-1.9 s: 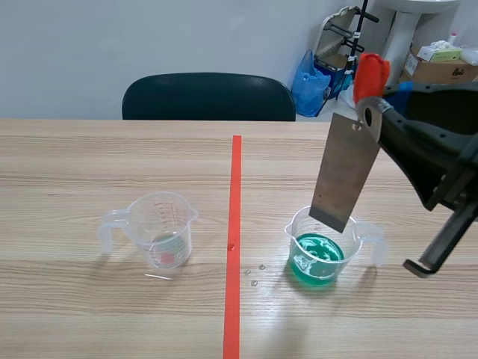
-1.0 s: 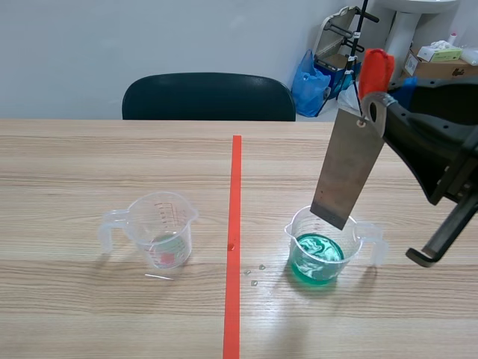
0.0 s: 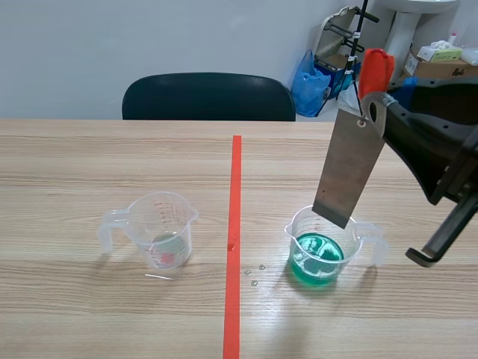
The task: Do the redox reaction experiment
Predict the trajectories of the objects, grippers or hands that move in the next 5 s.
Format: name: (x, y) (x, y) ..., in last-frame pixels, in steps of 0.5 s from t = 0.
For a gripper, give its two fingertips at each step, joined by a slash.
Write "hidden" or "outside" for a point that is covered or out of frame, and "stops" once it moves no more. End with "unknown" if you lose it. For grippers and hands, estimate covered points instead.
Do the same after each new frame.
robot's left gripper: outside outside outside outside outside outside outside (157, 195)/(157, 195) (256, 197)/(256, 197) (296, 188)/(296, 188) (298, 187)/(298, 187)

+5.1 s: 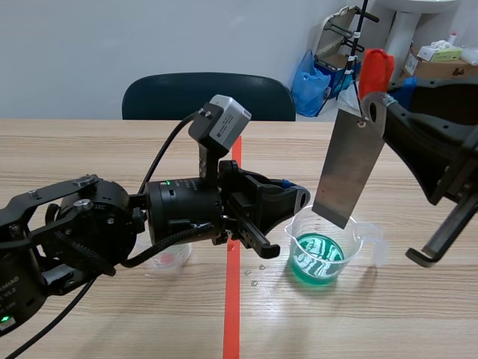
robot's left gripper: (298, 187)/(298, 187) (298, 187)/(298, 187) (298, 187)/(298, 187) (186, 188)/(186, 188) outside outside outside outside stops

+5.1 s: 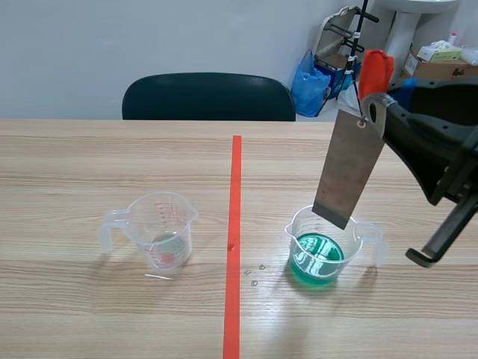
metal plate with red clip: (353, 143) (353, 143) (353, 143) (353, 143) (351, 143) (346, 145) (306, 137) (219, 119) (158, 108) (138, 108) (136, 113)
robot's right gripper: (377, 95)/(379, 93) (377, 95)/(379, 93) (377, 95)/(379, 93) (377, 95)/(379, 93) (377, 95)/(379, 93) (373, 100)/(375, 98) (326, 86)/(327, 84) (214, 64)/(216, 62) (144, 56)/(145, 54) (121, 60)/(123, 59) (123, 67)/(125, 66)

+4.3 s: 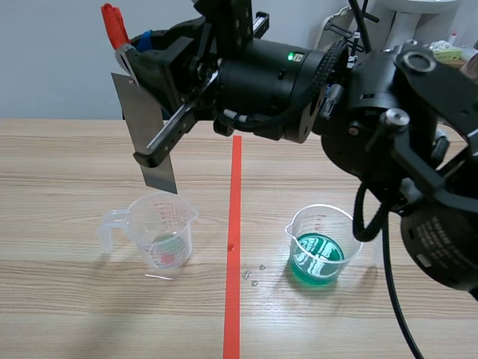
metal plate with red clip: (139, 105) (137, 111) (135, 116) (134, 120) (134, 120) (134, 120) (134, 120) (134, 120) (134, 120) (134, 120) (146, 154)
robot's right gripper: (129, 49)/(131, 48) (123, 67)/(125, 66) (123, 67)/(125, 66) (123, 67)/(125, 66) (123, 67)/(125, 66) (123, 67)/(125, 66) (123, 67)/(125, 66) (123, 67)/(125, 66) (123, 67)/(125, 66) (123, 67)/(125, 66) (141, 111)/(143, 110)

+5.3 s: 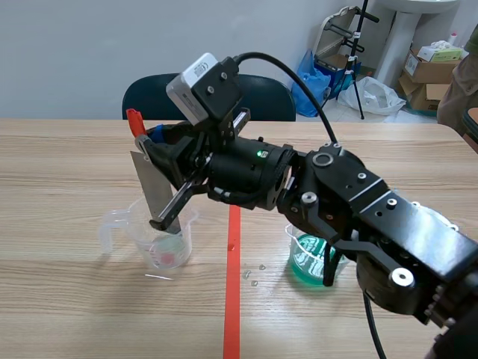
metal plate with red clip: (153, 175) (153, 189) (156, 191) (158, 190) (150, 202) (141, 215) (138, 221) stops
robot's right gripper: (145, 136)/(147, 135) (145, 155)/(146, 154) (150, 156)/(151, 155) (148, 156)/(149, 154) (150, 161)/(154, 155) (137, 208)/(169, 140) (139, 212)/(169, 143) stops

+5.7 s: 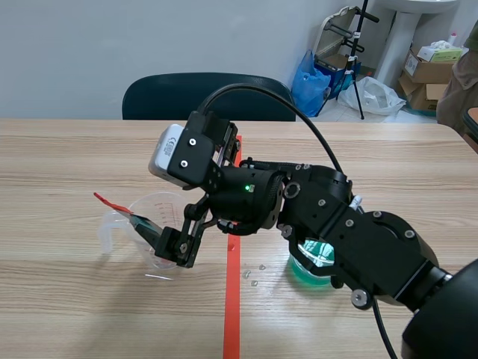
metal plate with red clip: (136, 221) (135, 227) (134, 233) (134, 239) stops
robot's right gripper: (137, 211)/(168, 142) (137, 211)/(168, 142) (125, 222)/(156, 149) (120, 284)/(156, 200) (175, 242)/(228, 159) (269, 189)/(343, 124) (355, 147)/(443, 96) (363, 141)/(453, 91) (362, 147)/(450, 97) (362, 155)/(448, 105) (362, 155)/(448, 105)

